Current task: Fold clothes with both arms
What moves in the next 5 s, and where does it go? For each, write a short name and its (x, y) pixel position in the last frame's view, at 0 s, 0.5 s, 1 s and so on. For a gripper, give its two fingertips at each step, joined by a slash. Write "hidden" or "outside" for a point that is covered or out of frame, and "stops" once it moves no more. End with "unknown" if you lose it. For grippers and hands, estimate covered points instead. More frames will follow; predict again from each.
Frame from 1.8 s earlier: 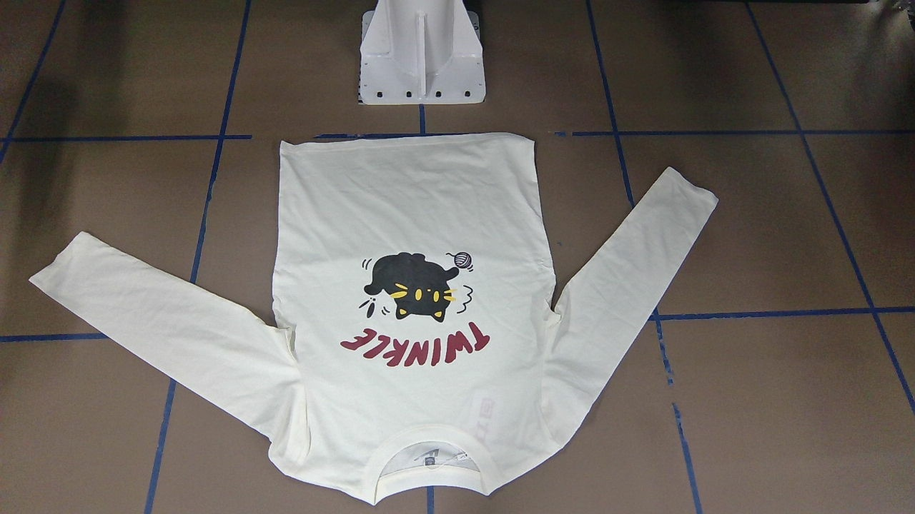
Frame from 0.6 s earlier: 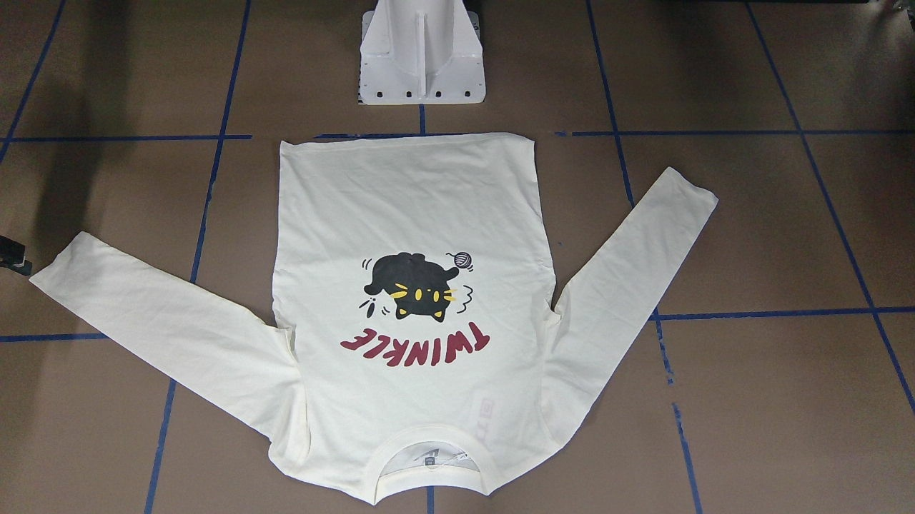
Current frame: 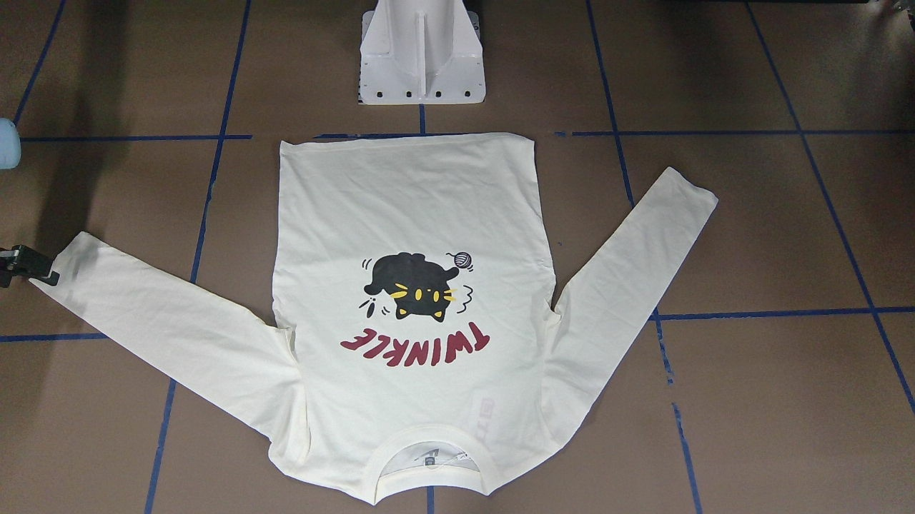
cream long-sleeve shirt: (405, 311) (405, 311) (406, 311) (409, 312) (426, 314) (444, 313) stops
robot's left gripper: outside outside outside outside outside/(913, 245) outside/(912, 244) outside/(865, 243) (792, 231)/(744, 224) (742, 216)/(701, 214) (731, 210)/(696, 209) (719, 207)/(689, 206)
robot's right gripper: (58, 281)/(14, 283) (54, 283)/(26, 283) (47, 283)/(44, 283) (110, 290)/(110, 290) (323, 295)/(322, 295) (532, 279)/(531, 279) (576, 267)/(560, 267) (535, 277)/(483, 273) (353, 298)/(306, 288) (295, 287)/(248, 281) (295, 284)/(248, 279)

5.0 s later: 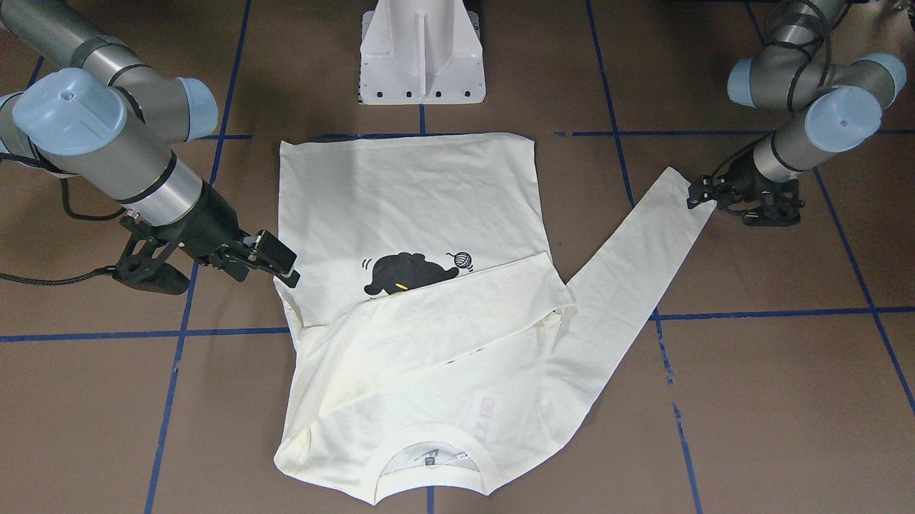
cream long-sleeve shirt: (446, 313) (446, 313) (446, 313) (444, 313) (435, 315) (426, 317) (421, 317) stops
robot's left gripper: (719, 207)/(689, 206) (723, 202)/(695, 201) (714, 202)/(703, 202) (694, 195)/(693, 195) (625, 207)/(625, 207) (457, 233)/(455, 233) (311, 262)/(309, 262) (304, 273)/(283, 273) (386, 266)/(342, 265) (533, 238)/(494, 231) (575, 238)/(536, 231)
robot's right gripper: (295, 283)/(248, 278) (296, 279)/(249, 275) (296, 275)/(248, 271) (288, 265)/(241, 262) (237, 246)/(191, 245) (168, 235)/(119, 240) (158, 235)/(108, 240) (158, 234)/(109, 239) (232, 211)/(187, 211) (301, 173)/(265, 168) (309, 149)/(279, 142)

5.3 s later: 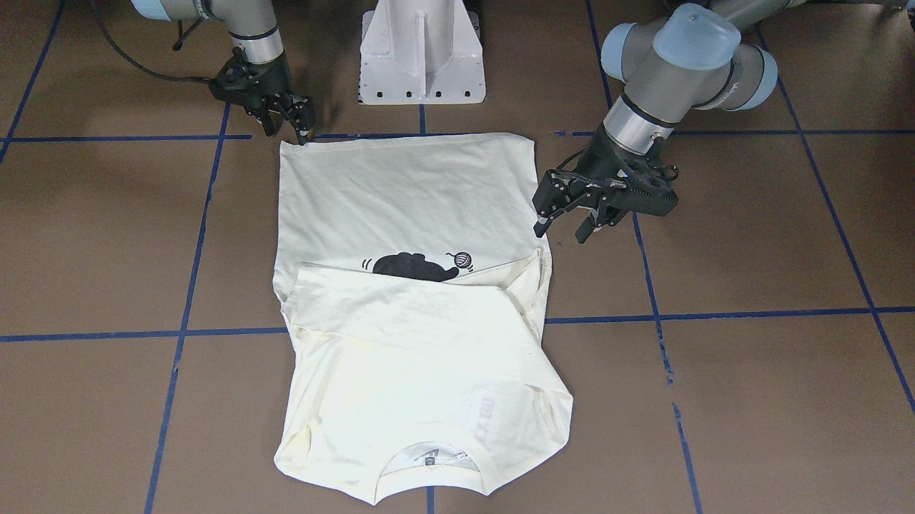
cream long-sleeve shirt: (417, 317) (417, 317) (417, 317) (417, 317) (417, 317) (417, 317) (417, 317) (417, 317) (418, 308) (418, 295) (419, 280)
robot's left gripper: (577, 241)/(538, 235) (578, 244)/(538, 238) (576, 244)/(536, 238) (555, 203)/(519, 203) (532, 145)/(502, 153) (536, 128)/(508, 138) (536, 135)/(508, 144) (534, 139)/(511, 147) (518, 144)/(517, 144) (511, 118)/(511, 119) (526, 99)/(525, 99)
robot's right gripper: (303, 145)/(274, 137) (294, 147)/(277, 142) (287, 147)/(283, 146) (289, 143)/(289, 143) (292, 140)/(292, 140) (293, 140)/(293, 140) (292, 141)/(292, 141) (292, 141)/(292, 141) (292, 141)/(292, 141) (291, 128)/(290, 128) (286, 86)/(286, 86)

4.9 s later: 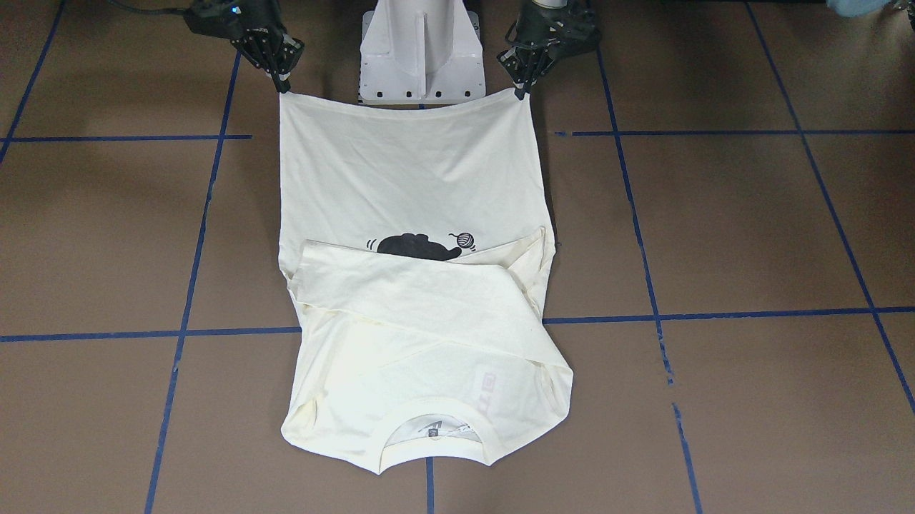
cream long-sleeve shirt: (419, 286) (420, 261) (420, 267) (421, 285) (423, 304) (424, 324) (425, 332) stops
robot's left gripper: (521, 100)/(520, 100) (538, 93)/(537, 93) (527, 109)/(526, 109) (545, 197)/(544, 197) (566, 295)/(565, 296) (577, 335)/(576, 336) (581, 344)/(580, 344) (586, 350)/(585, 351) (588, 344)/(566, 353) (576, 339)/(554, 346) (582, 340)/(560, 347)
robot's right gripper: (286, 93)/(286, 93) (293, 68)/(293, 68) (283, 93)/(283, 93) (280, 183)/(279, 183) (263, 290)/(262, 290) (264, 349)/(263, 349) (263, 360)/(263, 360) (268, 369)/(268, 369) (292, 348)/(268, 340) (299, 251)/(276, 244) (297, 227)/(274, 217)

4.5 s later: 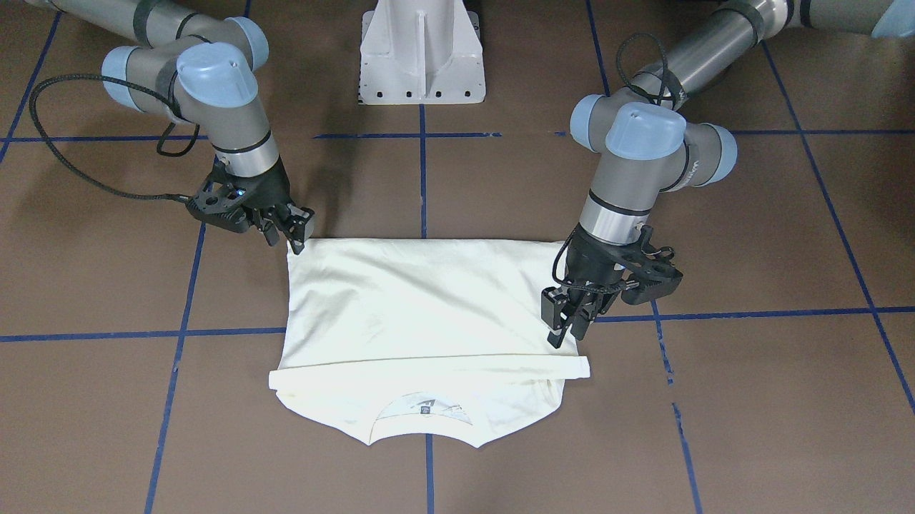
cream long-sleeve shirt: (426, 334) (426, 334) (426, 334) (426, 334) (417, 320) (393, 282) (369, 245) (352, 219) stops
robot's left gripper: (576, 339)/(554, 346) (581, 339)/(559, 347) (590, 342)/(567, 350) (597, 345)/(573, 354) (598, 345)/(574, 354) (599, 345)/(574, 354) (586, 334)/(559, 342) (545, 278)/(515, 281) (535, 214)/(496, 221) (503, 192)/(470, 202) (496, 203)/(470, 211)
robot's right gripper: (299, 256)/(276, 249) (297, 227)/(274, 217) (300, 250)/(279, 236) (304, 255)/(284, 240) (305, 245)/(295, 238) (298, 234)/(298, 234) (291, 136)/(290, 135) (302, 65)/(296, 63) (297, 108)/(262, 95) (258, 177)/(217, 160) (252, 190)/(212, 172)

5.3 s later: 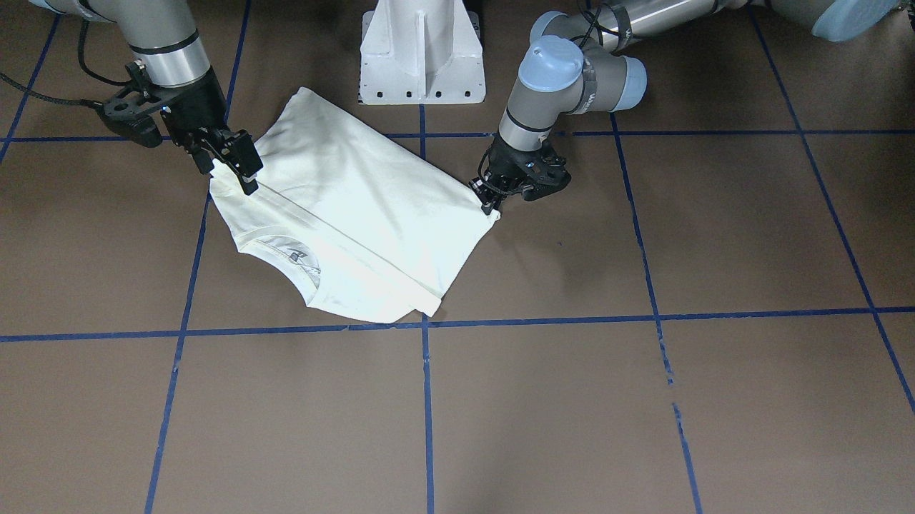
cream long-sleeve shirt: (352, 221) (388, 257) (423, 292) (459, 327) stops
robot's left gripper: (493, 212)/(486, 215) (536, 262)/(535, 262) (545, 382)/(543, 383) (560, 392)/(538, 399) (599, 307)/(561, 313) (606, 298)/(568, 303) (605, 294)/(567, 299) (605, 293)/(567, 298) (604, 292)/(566, 296) (603, 289)/(565, 293) (602, 280)/(563, 284)
robot's right gripper: (252, 193)/(211, 174) (253, 194)/(213, 175) (268, 190)/(226, 173) (320, 203)/(277, 187) (409, 232)/(359, 222) (440, 229)/(390, 230) (429, 220)/(382, 225) (417, 225)/(372, 229) (352, 221)/(304, 226) (312, 208)/(261, 214) (376, 199)/(327, 195)

